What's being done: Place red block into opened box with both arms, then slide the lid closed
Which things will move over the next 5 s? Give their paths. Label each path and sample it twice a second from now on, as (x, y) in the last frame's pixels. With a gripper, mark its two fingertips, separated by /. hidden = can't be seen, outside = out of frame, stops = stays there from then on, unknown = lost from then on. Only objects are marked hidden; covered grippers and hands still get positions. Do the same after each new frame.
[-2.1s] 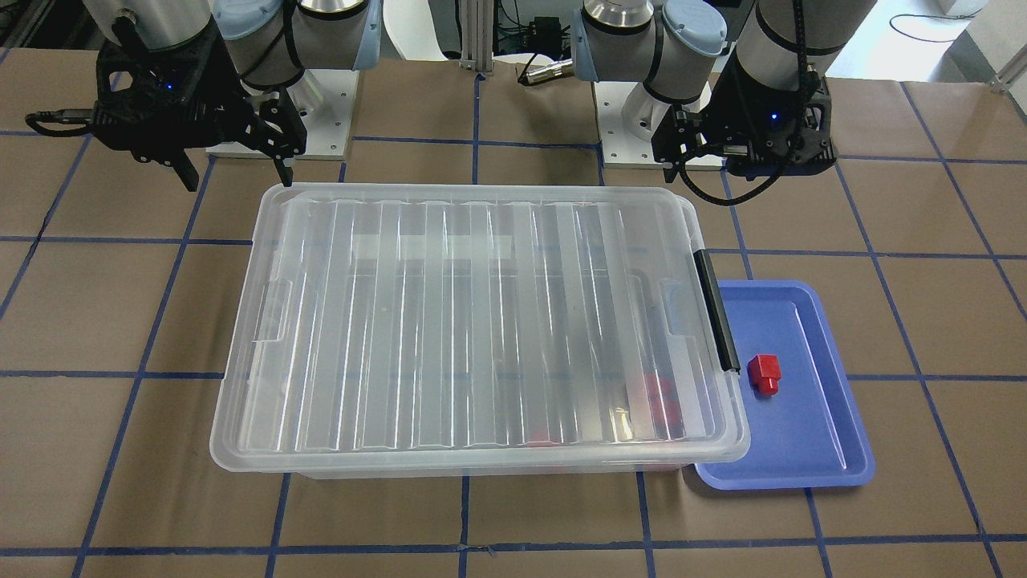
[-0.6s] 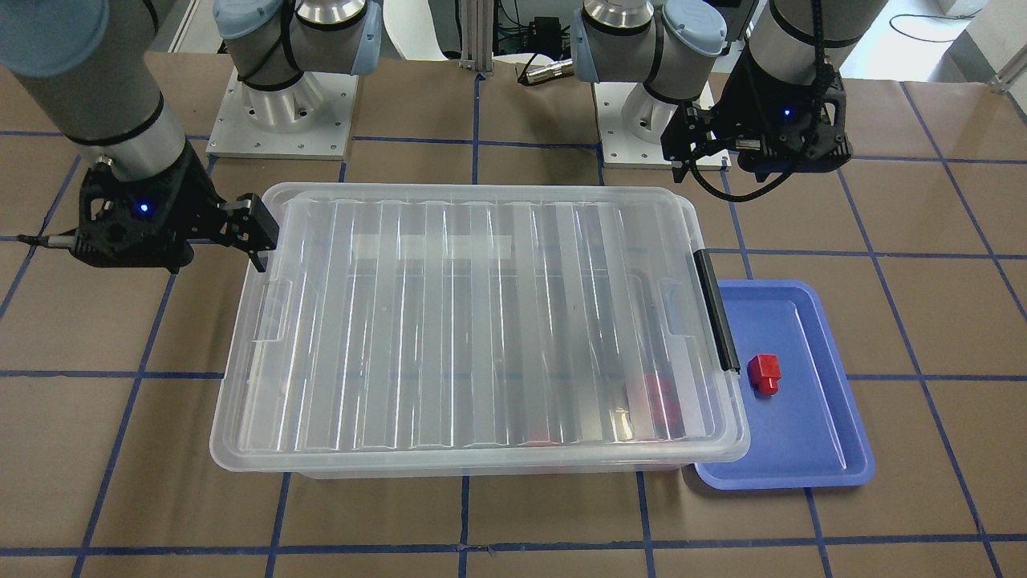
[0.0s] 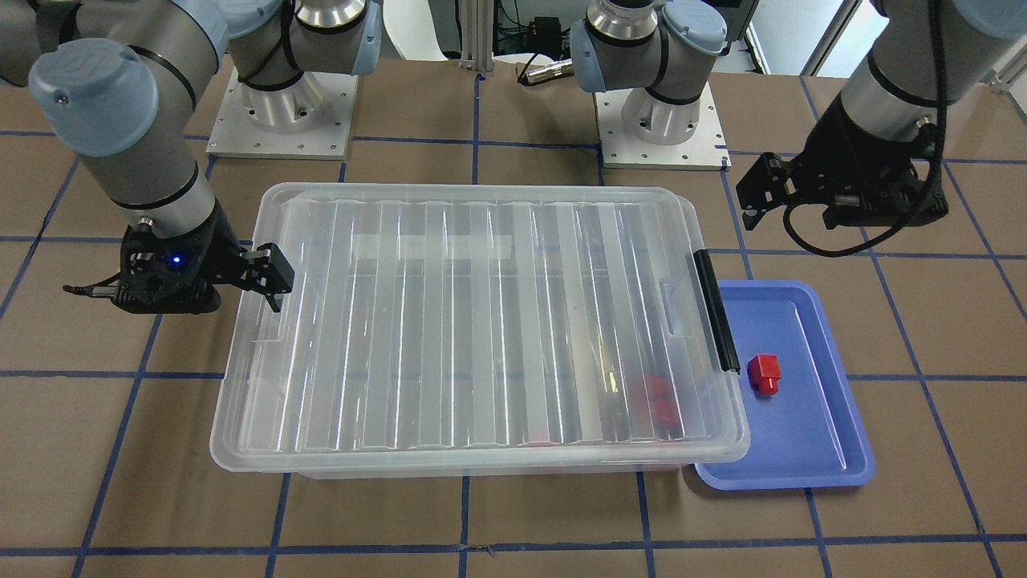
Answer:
red block: (765, 374) (765, 374) (765, 374) (765, 374) (766, 374) (766, 376) (774, 375) (810, 365) (818, 355) (751, 344) (683, 333)
clear ribbed plastic lid: (480, 323) (468, 322) (457, 322) (442, 321) (418, 321) (402, 321) (383, 321) (353, 320) (328, 319) (318, 319) (307, 318)
robot's left gripper: (821, 225)/(748, 226) (875, 262)/(807, 263) (837, 333)/(778, 332) (820, 357)/(763, 352) (801, 367)/(748, 362) (787, 370)/(738, 365) (769, 371)/(746, 368) (788, 373)/(768, 372) (845, 340)/(820, 340) (772, 315)/(744, 316) (682, 320)/(657, 322)
robot's right gripper: (277, 306)/(203, 307) (276, 316)/(204, 317) (256, 319)/(184, 320) (223, 320)/(150, 322) (197, 320)/(122, 322) (173, 318)/(98, 319) (150, 316)/(73, 318) (123, 314)/(46, 316) (97, 312)/(21, 312) (79, 308)/(2, 307) (76, 307)/(0, 306)

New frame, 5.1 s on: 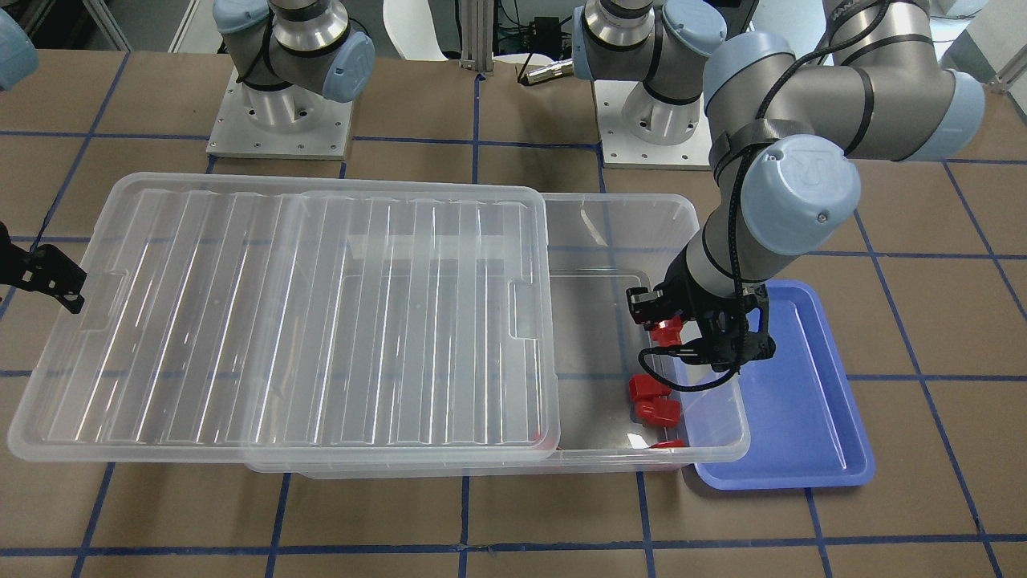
red block: (668, 331) (642, 340) (621, 351) (609, 360) stops
robot's left gripper: (672, 321)/(648, 323) (640, 326)/(617, 327) (624, 343)/(603, 344) (613, 350)/(592, 351) (609, 352)/(589, 353) (610, 354)/(588, 355) (627, 353)/(579, 355) (650, 336)/(591, 338) (702, 297)/(632, 300) (728, 225)/(652, 227) (715, 195)/(643, 197)
robot's right gripper: (76, 307)/outside (62, 299)/outside (60, 220)/outside (139, 205)/(46, 202) (262, 227)/(173, 223) (272, 233)/(183, 230) (272, 234)/(183, 230) (271, 233)/(182, 229) (263, 234)/(173, 230) (126, 236)/(29, 235) outside

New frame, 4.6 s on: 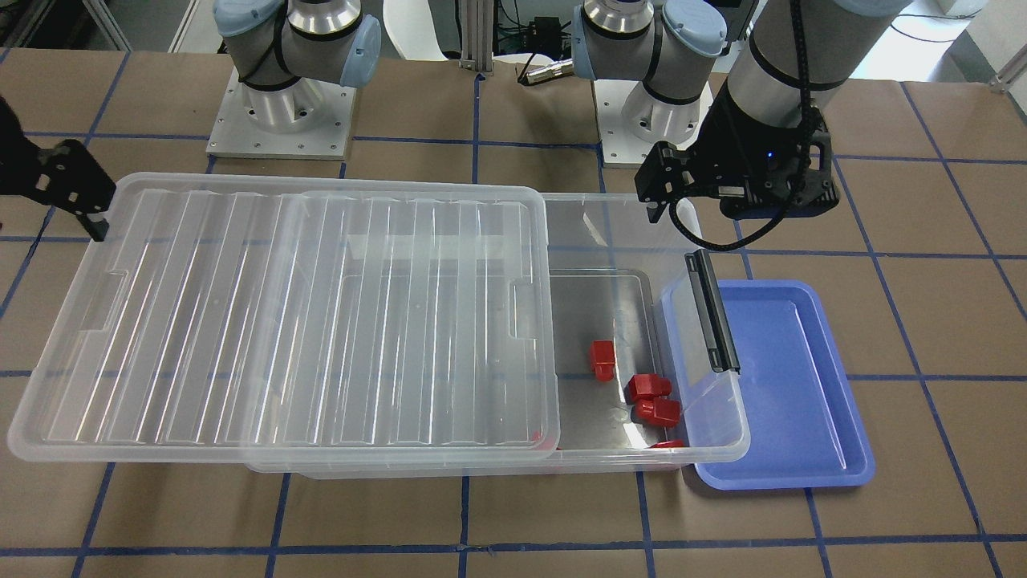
clear ribbed plastic lid: (305, 318) (305, 318) (305, 318) (305, 318) (318, 319) (331, 319) (362, 320) (406, 321) (442, 322) (479, 323) (483, 323)
robot's left gripper: (728, 219)/(652, 222) (713, 191)/(642, 193) (727, 184)/(655, 183) (738, 183)/(666, 183) stops
robot's right gripper: (107, 235)/(8, 234) outside (34, 275)/outside (61, 289)/outside (75, 289)/outside (87, 290)/(14, 296) (127, 296)/(54, 302) (183, 301)/(110, 308) (226, 306)/(153, 312) (243, 308)/(171, 315) (199, 302)/(116, 308)

